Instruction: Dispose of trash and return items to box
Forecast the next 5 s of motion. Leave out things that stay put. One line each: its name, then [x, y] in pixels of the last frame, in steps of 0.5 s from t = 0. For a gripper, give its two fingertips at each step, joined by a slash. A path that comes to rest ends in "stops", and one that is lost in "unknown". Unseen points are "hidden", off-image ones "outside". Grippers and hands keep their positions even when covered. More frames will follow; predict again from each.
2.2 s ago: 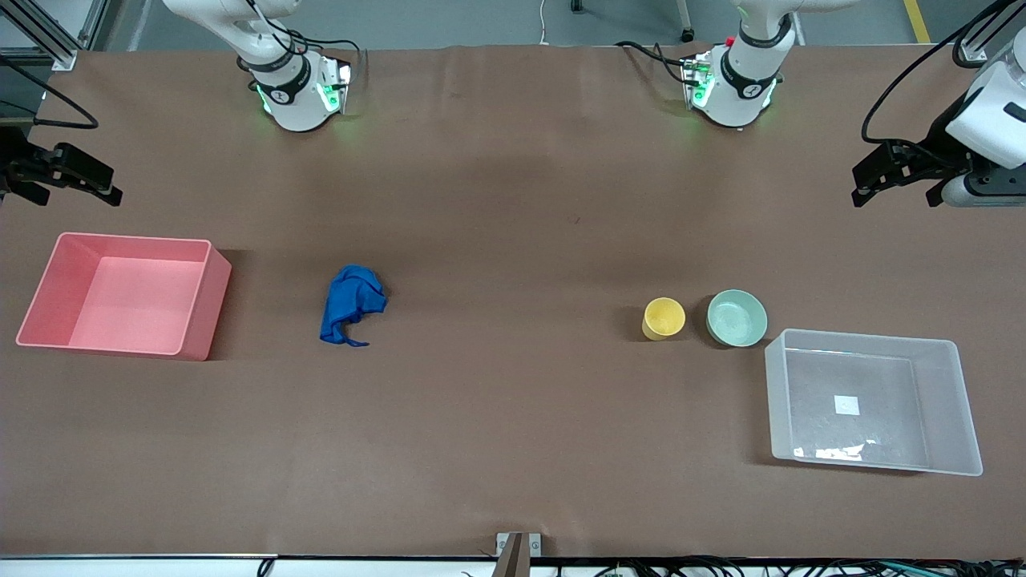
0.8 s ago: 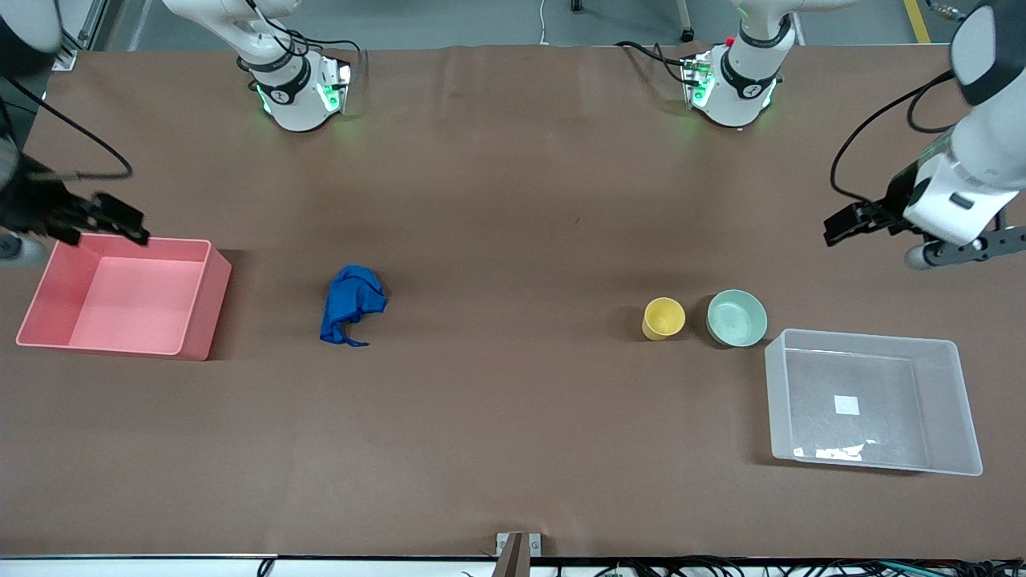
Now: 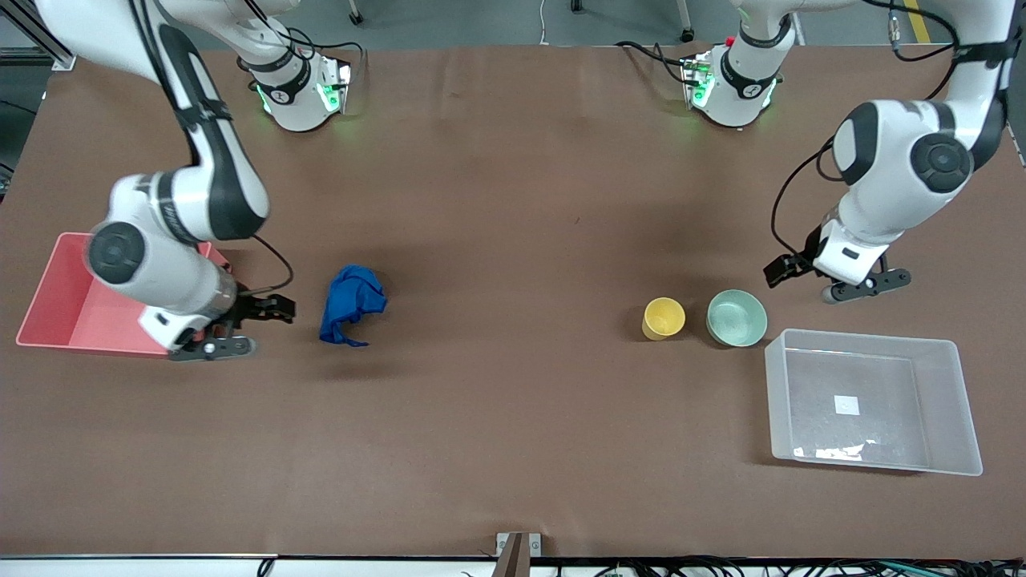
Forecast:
crumpled blue cloth: [353, 303] [353, 303] [353, 303] [334, 302] [315, 302] [250, 300] [158, 297] [119, 297] [116, 299] [120, 304] [144, 317]
light green bowl: [736, 317] [736, 317] [736, 317] [756, 320] [776, 324] [808, 349] [836, 379] [837, 382] [829, 381] stops
robot's left gripper: [771, 285]/[813, 275] [755, 308]/[790, 299] [747, 316]/[769, 310] [756, 318]/[757, 317] [782, 311]/[784, 310] [835, 350]/[837, 350] [866, 384]/[868, 384] [855, 380]/[857, 380] [846, 391]/[871, 389] [824, 378]/[874, 372] [747, 349]/[794, 340]
robot's right gripper: [243, 324]/[290, 319] [306, 322]/[349, 319] [330, 309]/[367, 307] [350, 303]/[358, 303] [336, 307]/[340, 307] [248, 306]/[252, 306] [145, 298]/[150, 299] [99, 303]/[105, 303] [106, 304]/[111, 304] [105, 305]/[119, 305] [72, 314]/[121, 315]

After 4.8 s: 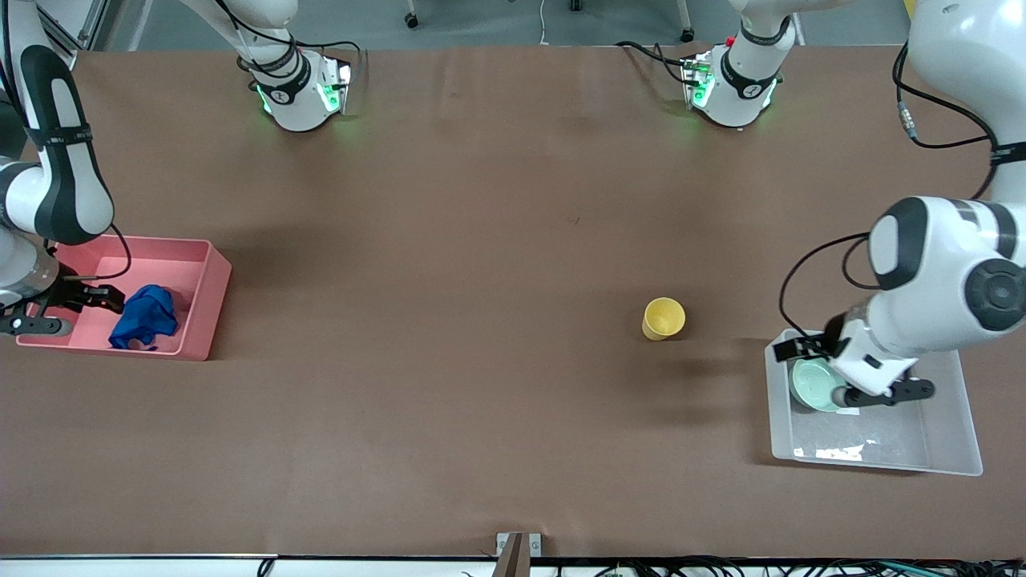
yellow cup: [664, 319] [664, 319] [664, 319] [667, 321] [697, 338] [785, 353] [840, 363] [834, 370] stops
robot's left gripper: [777, 356]/[826, 350] [699, 340]/[740, 328] [669, 321]/[698, 312] [673, 313]/[679, 310] [710, 331]/[711, 330] [817, 347]/[818, 347] [865, 359]/[867, 359] [855, 368]/[856, 368] [847, 376]/[853, 375] [855, 388]/[894, 385] [892, 367]/[947, 365]
robot's right gripper: [85, 309]/[122, 311] [56, 310]/[112, 310] [46, 263]/[107, 261] [44, 207]/[109, 205] [22, 199]/[91, 197] [55, 203]/[124, 202] [56, 210]/[122, 210] stops

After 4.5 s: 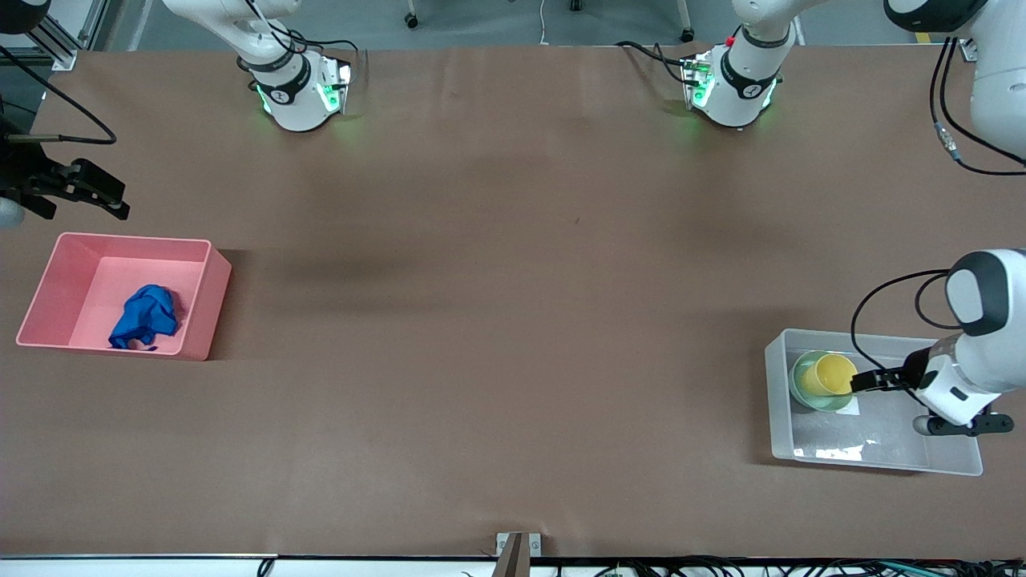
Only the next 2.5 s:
robot's left gripper: [856, 388]/[896, 385] [893, 366]/[949, 364] [904, 314]/[975, 316] [868, 253]/[940, 257] [846, 215]/[914, 217] [850, 206]/[918, 207]

